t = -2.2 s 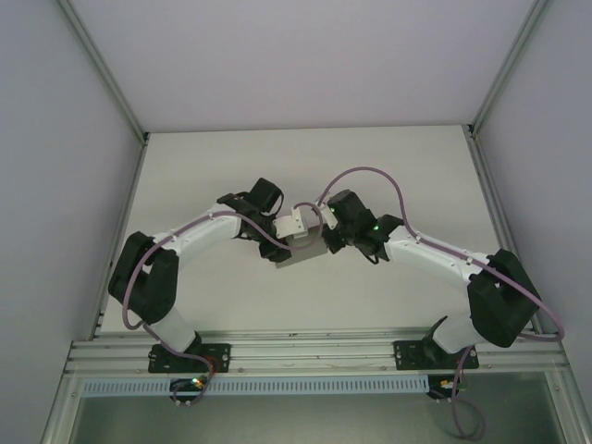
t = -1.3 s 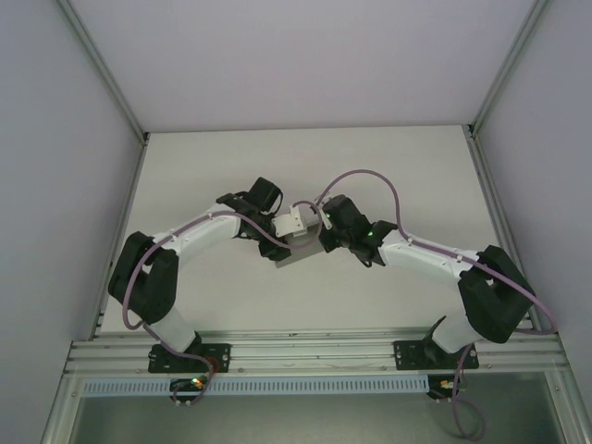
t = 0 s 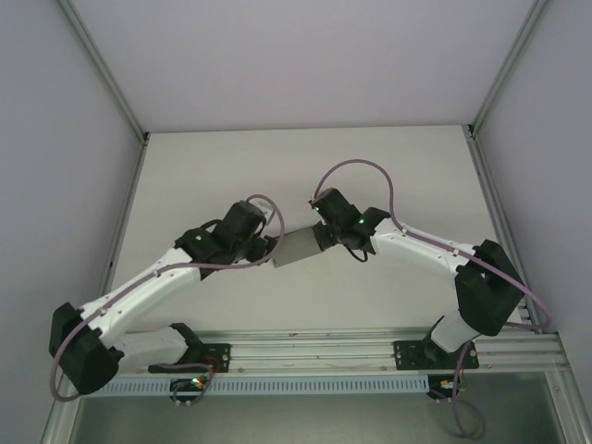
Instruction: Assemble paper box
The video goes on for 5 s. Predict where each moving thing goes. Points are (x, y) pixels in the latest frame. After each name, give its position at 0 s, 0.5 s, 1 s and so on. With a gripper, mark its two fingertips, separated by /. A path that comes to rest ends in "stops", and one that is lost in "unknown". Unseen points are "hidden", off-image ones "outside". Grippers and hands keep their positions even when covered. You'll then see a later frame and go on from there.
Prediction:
robot's left gripper: (252, 232)/(271, 241) (261, 234)/(274, 240) (259, 236)/(269, 241) (266, 239)/(266, 239) (266, 241)/(266, 241) (267, 239)/(267, 239) (266, 239)/(266, 238) (267, 243)/(267, 243) (270, 245)/(270, 245) stops

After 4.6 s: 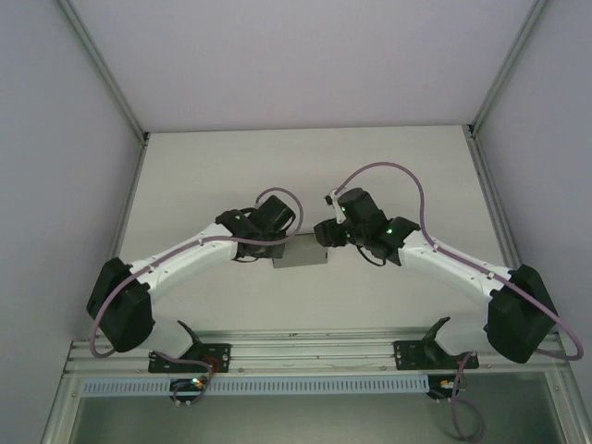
grey paper box: (300, 250) (300, 249) (300, 249) (300, 248) (301, 247) (304, 247) (306, 248) (304, 250) (306, 248) hidden (309, 227)
robot's left gripper: (272, 245)/(273, 245) (272, 247)/(274, 247) (263, 240)/(292, 247) (265, 245)/(281, 243) (276, 243)/(278, 243) (272, 242)/(284, 241) (265, 241)/(288, 241) (236, 231)/(267, 229) (208, 253)/(241, 247) (201, 251)/(235, 245) (200, 249)/(234, 243)
robot's right gripper: (317, 228)/(332, 222) (318, 230)/(327, 228) (320, 237)/(327, 235) (321, 236)/(325, 235) (324, 234)/(325, 234) (320, 232)/(335, 230) (308, 231)/(329, 209) (305, 259)/(303, 226) (306, 258)/(301, 236) (309, 230)/(307, 218) (310, 220)/(309, 208)

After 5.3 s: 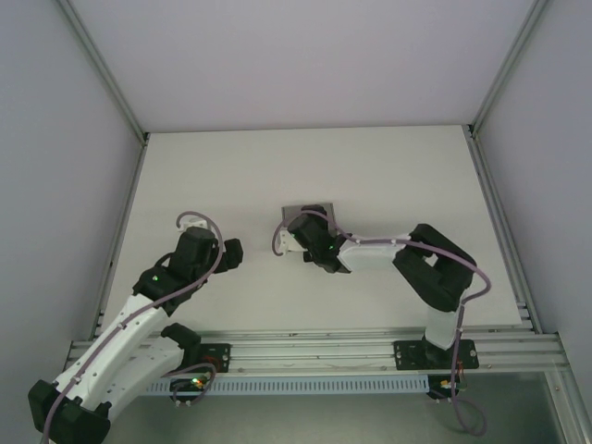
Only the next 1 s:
robot's left gripper: (199, 249)/(233, 242) (171, 228)/(206, 218) (158, 232)/(190, 222)
robot's right gripper: (309, 240)/(307, 211) (337, 217)/(360, 188) (389, 218)/(420, 214)

